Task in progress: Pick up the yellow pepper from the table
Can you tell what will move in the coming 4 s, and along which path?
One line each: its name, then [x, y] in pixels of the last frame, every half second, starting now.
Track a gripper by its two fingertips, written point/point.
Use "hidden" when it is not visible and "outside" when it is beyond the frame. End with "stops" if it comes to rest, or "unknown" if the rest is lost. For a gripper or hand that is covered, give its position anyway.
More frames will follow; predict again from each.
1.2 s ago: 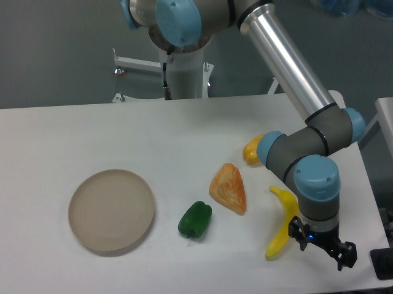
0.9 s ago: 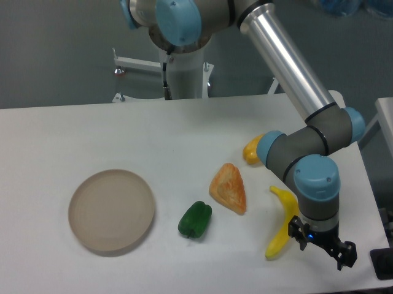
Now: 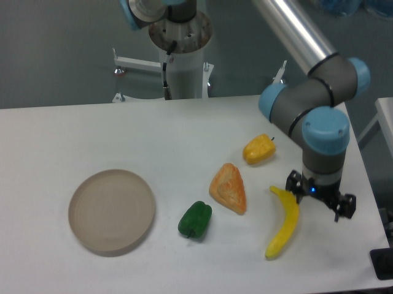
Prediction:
yellow pepper: [259, 149] [259, 149] [259, 149] [259, 150] [258, 150] [260, 152] [276, 155] [284, 159] [288, 164]
gripper: [337, 222]/[301, 206] [316, 168]/[287, 148] [283, 157]/[261, 134] [276, 156]/[255, 134] [272, 156]/[251, 135] [268, 152]/[258, 142] [287, 155]/[276, 146] [298, 165]/[284, 156] [299, 167]/[285, 158]

